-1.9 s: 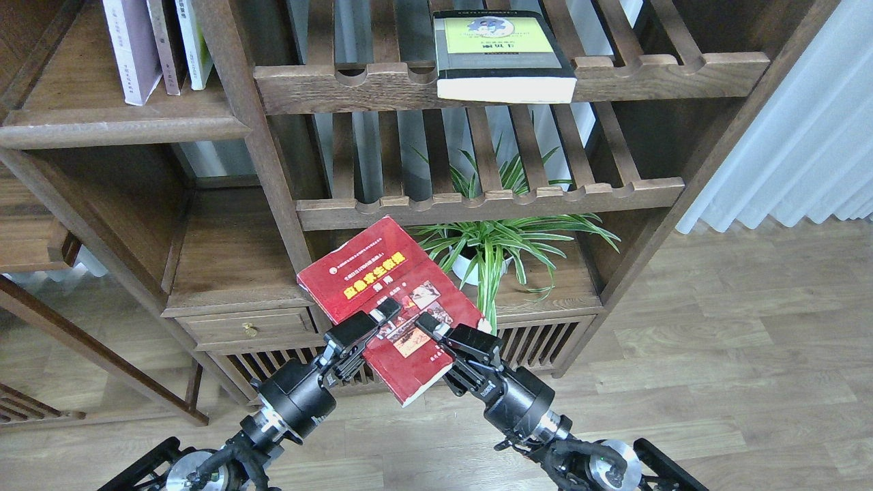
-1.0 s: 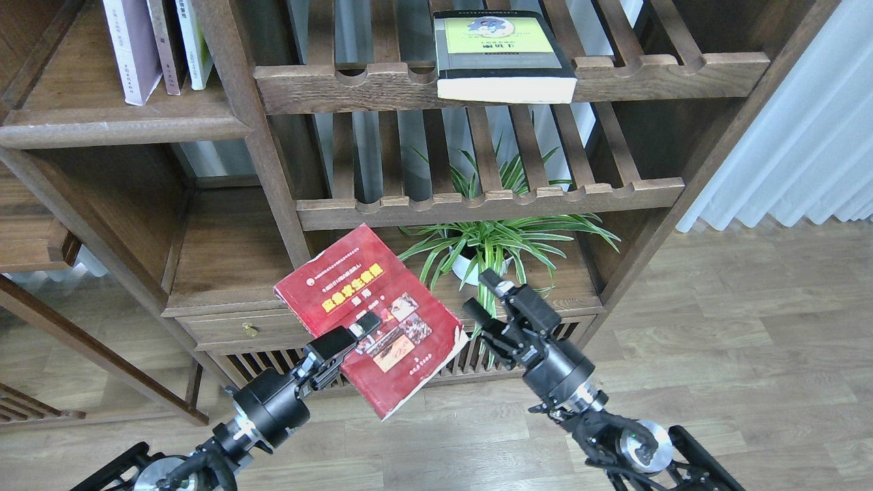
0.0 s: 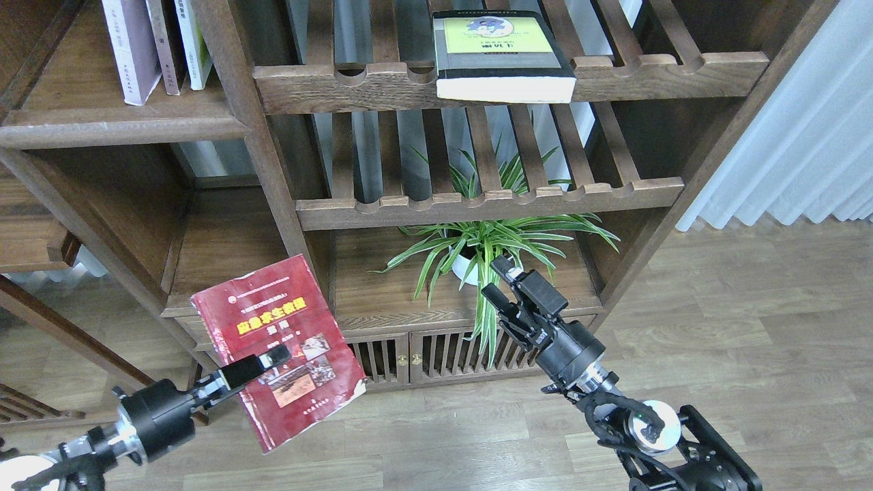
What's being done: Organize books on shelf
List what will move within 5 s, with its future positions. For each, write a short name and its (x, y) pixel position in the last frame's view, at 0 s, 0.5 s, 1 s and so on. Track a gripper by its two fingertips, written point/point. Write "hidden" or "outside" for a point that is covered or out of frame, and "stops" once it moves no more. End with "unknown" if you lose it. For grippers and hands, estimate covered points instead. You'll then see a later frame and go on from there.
red book: (278, 351) (139, 310) (104, 205) (70, 138) (61, 112) (52, 87) (40, 67) (38, 45) (29, 18) (34, 15) (46, 17)
robot's left gripper: (248, 342)/(250, 347) (140, 279)/(142, 284) (119, 204)/(122, 210) (67, 123)/(71, 130) (53, 73)/(58, 82) (46, 73)/(50, 83) (15, 49)/(21, 59) outside/(8, 11) outside outside outside
robot's right gripper: (505, 263)/(466, 294) (499, 280)/(462, 312) (499, 282)/(462, 314) (498, 281)/(462, 313) (495, 282)/(459, 315) (490, 283)/(454, 317) (485, 285)/(450, 320) (483, 284)/(448, 319) (481, 286)/(446, 321) stops

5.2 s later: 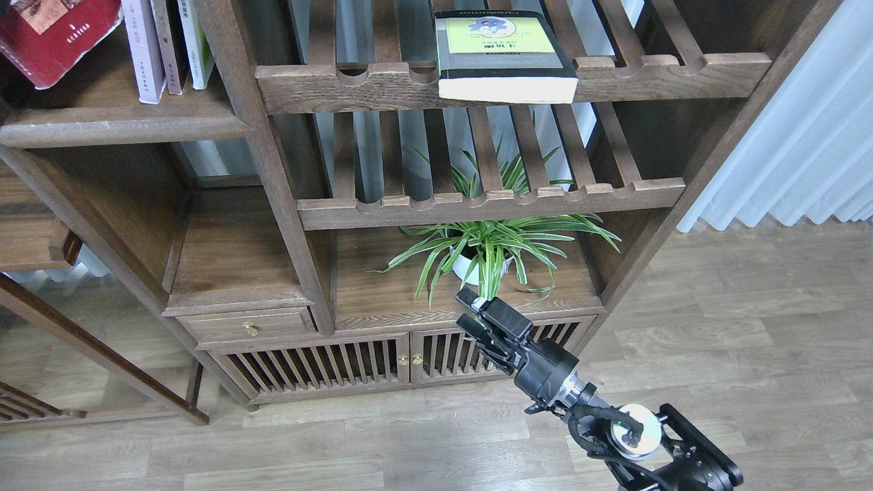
red book: (55, 20) (66, 26) (75, 33) (85, 41) (94, 42) (93, 44) (112, 48) stops

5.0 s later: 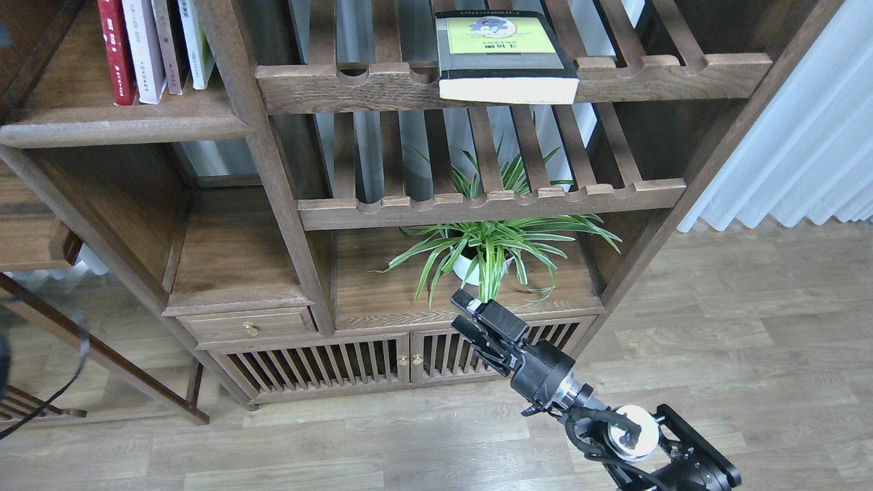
robot's left gripper: outside outside outside outside (465, 39)/(519, 109) (414, 100)/(464, 164) (360, 123)/(408, 184) (343, 135)/(392, 193) (343, 134)/(393, 192) (347, 137)/(395, 194) (350, 138)/(399, 195)
robot's right gripper: (471, 288)/(436, 326) (472, 288)/(436, 327) (476, 281)/(438, 321) (486, 246)/(445, 285) (523, 174)/(474, 210) (534, 143)/(481, 178) (533, 97)/(476, 136) (515, 70)/(459, 112) (512, 57)/(458, 96) (516, 56)/(466, 89) (507, 50)/(478, 69)

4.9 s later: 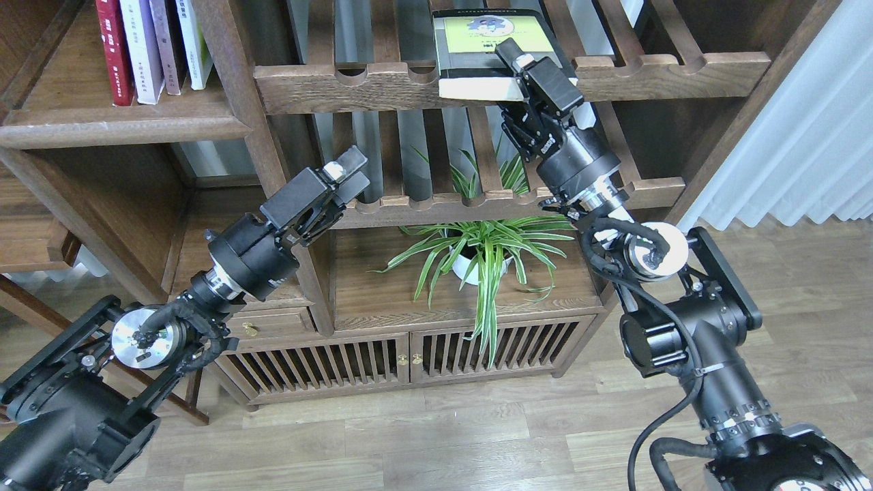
green and black book: (498, 53) (504, 40) (515, 52) (499, 93) (444, 127) (422, 142) (404, 161) (391, 176) (386, 180) (386, 172) (394, 168)
robot's left gripper: (350, 138)/(398, 196) (347, 135)/(397, 193) (331, 113)/(389, 161) (341, 117)/(397, 165) (347, 130)/(398, 183) (353, 135)/(403, 188) (359, 143)/(407, 196) (366, 149)/(402, 189) (387, 164)/(407, 189) (395, 171)/(402, 178) (396, 173)/(400, 178)
robot's right gripper: (511, 48)/(474, 72) (504, 47)/(495, 52) (512, 86)/(508, 88) (507, 127)/(503, 129) (448, 166)/(445, 168) (433, 181)/(428, 185) (414, 200)/(409, 204) (406, 207)/(401, 212) (402, 210)/(397, 214) (402, 208)/(395, 215) (413, 202)/(387, 231)

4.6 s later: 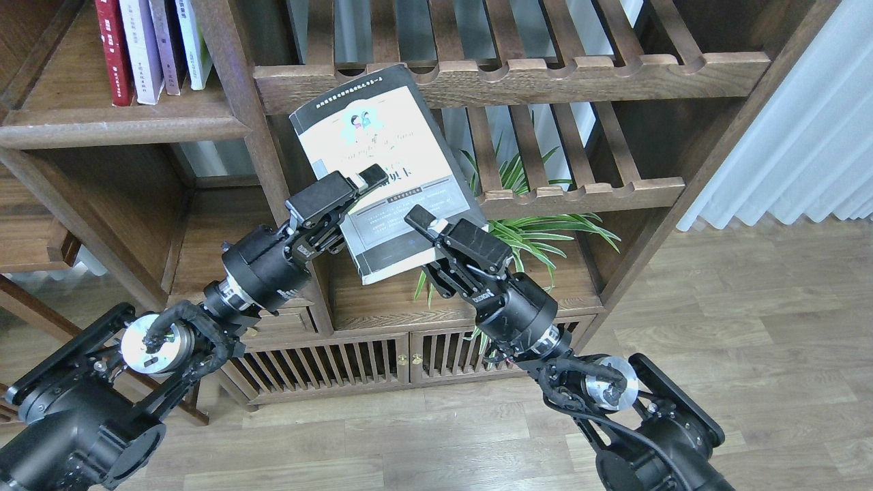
green and black book: (386, 172) (396, 168) (405, 163) (444, 132) (532, 47) (415, 16) (271, 2) (163, 2) (85, 1) hidden hidden
robot's left gripper: (396, 173)/(400, 178) (396, 173)/(400, 178) (406, 170)/(410, 175) (457, 114)/(461, 119) (539, 1)/(543, 8) outside outside outside outside outside outside
robot's right gripper: (404, 206)/(394, 217) (415, 202)/(386, 233) (535, 151)/(497, 174) (515, 187)/(480, 210) (498, 220)/(466, 245) (493, 220)/(461, 245) (488, 219)/(457, 246) (483, 221)/(452, 248) (481, 218)/(451, 246) (477, 219)/(446, 247) (473, 222)/(443, 250)

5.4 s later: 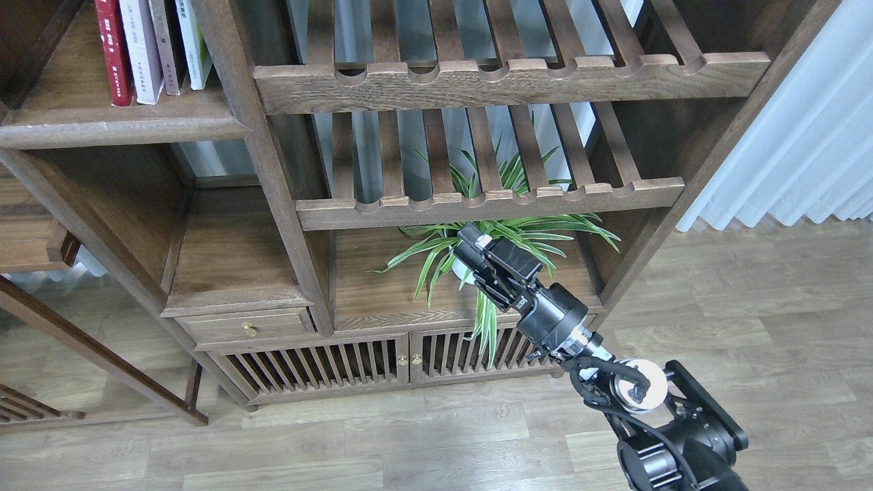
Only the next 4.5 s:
green and black book: hidden hidden hidden hidden hidden (33, 5) (45, 10) (56, 21) (65, 44) (64, 44)
robot's right gripper: (473, 222)/(443, 250) (467, 226)/(438, 255) (463, 229)/(434, 259) stops

